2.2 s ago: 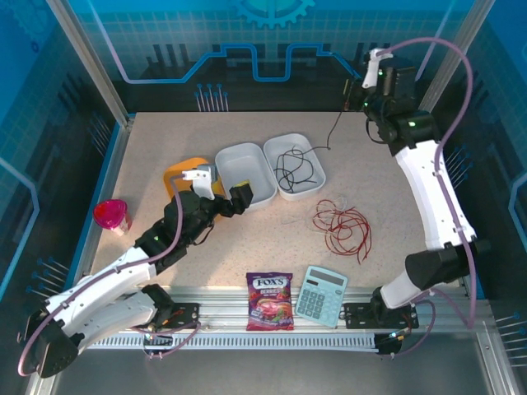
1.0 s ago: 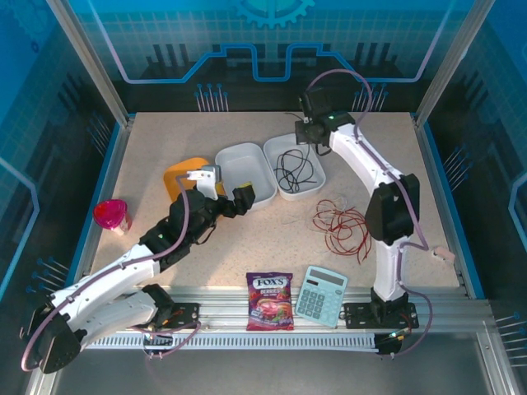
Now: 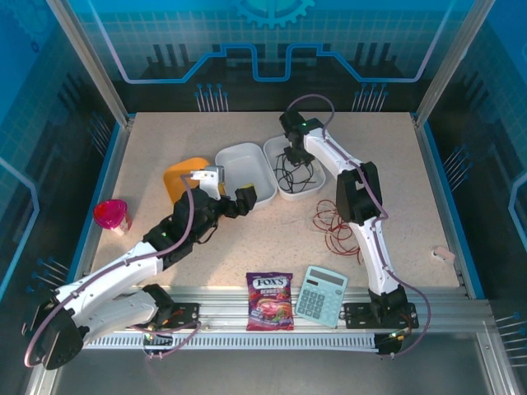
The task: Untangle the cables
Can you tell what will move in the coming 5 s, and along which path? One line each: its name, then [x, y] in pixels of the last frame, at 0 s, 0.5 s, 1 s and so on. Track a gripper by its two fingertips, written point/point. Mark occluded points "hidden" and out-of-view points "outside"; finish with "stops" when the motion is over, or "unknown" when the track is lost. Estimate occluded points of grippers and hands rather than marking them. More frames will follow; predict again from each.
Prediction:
short red cable: [346, 221] [346, 221] [346, 221] [346, 221] [346, 221] [346, 220] [351, 217] [359, 206] [365, 188] [362, 162] [325, 162]
robot's left gripper: [224, 182]/[252, 185] [225, 182]/[253, 186] [226, 183]/[254, 187] [237, 184]/[263, 189] stops
robot's right gripper: [299, 162]/[304, 159] [298, 152]/[309, 147] [329, 182]/[344, 180] [345, 217]/[365, 218] [345, 223]/[365, 221] [348, 216]/[353, 215] [359, 203]/[359, 203] [370, 188]/[370, 188] [373, 167]/[373, 167] [372, 144]/[373, 144] [348, 137]/[349, 137]

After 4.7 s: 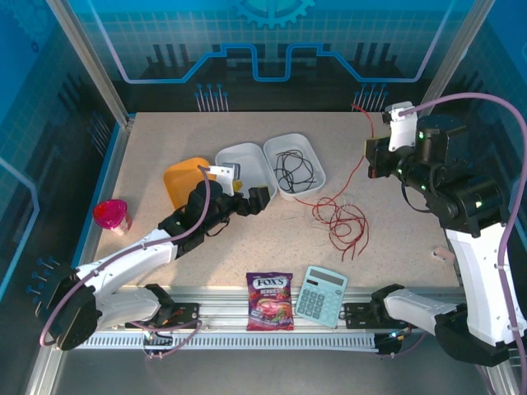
short red cable: [347, 165] [310, 160] [273, 151] [257, 155] [255, 168] [255, 174] [256, 174] [253, 173] stops
robot's left gripper: [242, 184]/[267, 188] [224, 181]/[251, 181] [196, 182]/[225, 177] [196, 185]/[224, 180] [196, 185]/[224, 181] [198, 187]/[226, 183] [200, 188]/[228, 184] [202, 187]/[230, 184] [202, 187]/[230, 184] [203, 188]/[231, 184] [211, 188]/[238, 185]
robot's right gripper: [369, 142]/[370, 142] [325, 133]/[326, 133] [282, 127]/[282, 127] [262, 129]/[262, 129] [251, 156]/[252, 156] [254, 173]/[254, 173] [257, 171]/[257, 171] [255, 172]/[261, 170] [250, 164]/[259, 161] [296, 182]/[309, 179] [347, 220]/[359, 223]

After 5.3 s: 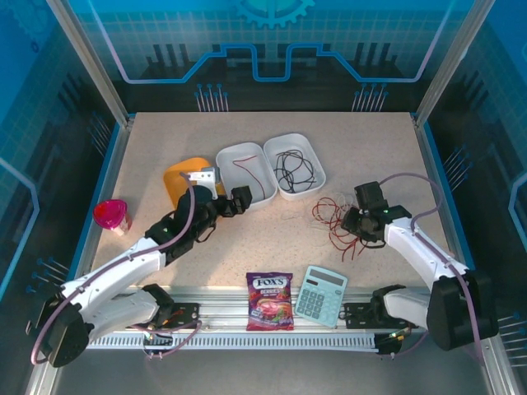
red cable: [343, 225] [347, 220] [351, 214] [355, 208] [331, 191] [307, 174] [283, 164] [258, 166] [252, 172] [249, 178] [247, 182]
robot's left gripper: [219, 189]/[246, 188] [224, 189]/[251, 189] [224, 189]/[251, 189] [232, 187]/[258, 188] [249, 187]/[273, 192] [241, 184]/[265, 188] [210, 183]/[236, 182] [199, 186]/[227, 184] stops
robot's right gripper: [347, 224]/[358, 229] [348, 217]/[357, 224] [356, 216]/[357, 216] [366, 191]/[367, 191] [365, 169]/[366, 169] [339, 153]/[340, 153] [276, 140]/[276, 140] [251, 137]/[251, 137] [248, 146]/[249, 146] [244, 154]/[244, 153] [240, 171]/[241, 170]

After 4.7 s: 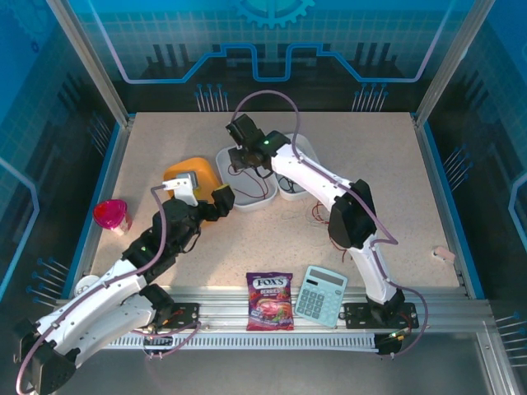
long red cable: [338, 221] [338, 221] [338, 221] [338, 221] [338, 221] [338, 220] [339, 220] [339, 220] [344, 214] [350, 208] [358, 199]
robot's left gripper: [200, 187]/[228, 185] [202, 188]/[230, 186] [205, 189]/[233, 188] [209, 189]/[236, 188] [259, 186]/[285, 194] [321, 182]/[339, 193] [325, 195]/[341, 206] [321, 205]/[338, 215] [320, 207]/[337, 216] [325, 216]/[334, 220] [328, 219]/[332, 221]
robot's right gripper: [241, 158]/[241, 158] [239, 180]/[241, 179] [244, 190]/[253, 187] [268, 187]/[281, 185] [317, 191]/[347, 195] [367, 204]/[394, 221] [369, 223]/[382, 234] [356, 224]/[370, 232] [357, 224]/[363, 228] [369, 212]/[369, 212] [382, 191]/[382, 192]

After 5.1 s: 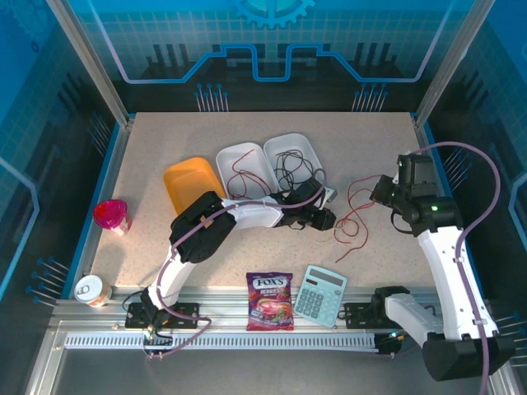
long red cable: [361, 197] [372, 173] [377, 163] [376, 146] [373, 138] [371, 136] [348, 128] [282, 135] [274, 146] [266, 158] [259, 170]
looped red cable: [351, 231] [349, 218] stops
robot's left gripper: [328, 220]/[332, 222] [325, 209]/[338, 215] [327, 196]/[342, 206] [330, 194]/[345, 206] [330, 197]/[338, 203] [329, 199]/[336, 205] [312, 194]/[312, 194] [268, 179]/[269, 179] [255, 177]/[256, 177] [246, 178]/[247, 178] [249, 180]/[254, 180]
robot's right gripper: [382, 187]/[383, 188] [398, 162]/[399, 162] [402, 150]/[402, 150] [414, 130]/[415, 130] [404, 120]/[405, 120] [401, 119]/[402, 119] [387, 124]/[387, 124] [320, 145]/[321, 145] [273, 153]/[273, 153] [269, 163]/[269, 163] [275, 171]/[275, 171]

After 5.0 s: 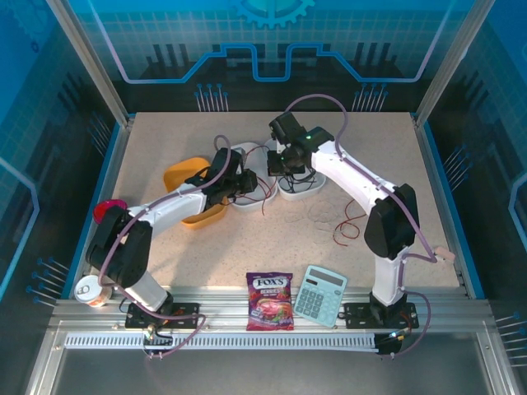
long red cable: [259, 170] [256, 172] [252, 173] [249, 173] [246, 175] stops
robot's left gripper: [249, 180]/[254, 180] [241, 181]/[261, 176] [230, 177]/[253, 170] [236, 177]/[252, 171] [240, 175]/[255, 168] [226, 153]/[243, 145] [208, 168]/[231, 158] [157, 180]/[182, 165] [158, 185]/[182, 170] stops
robot's right gripper: [275, 172]/[275, 172] [270, 174]/[270, 174] [264, 171]/[265, 171] [265, 164]/[265, 164] [269, 161]/[269, 161] [259, 175]/[259, 175] [254, 176]/[263, 173] [229, 198]/[241, 191] [227, 210]/[237, 204] [235, 211]/[240, 208] [246, 204]/[246, 203]

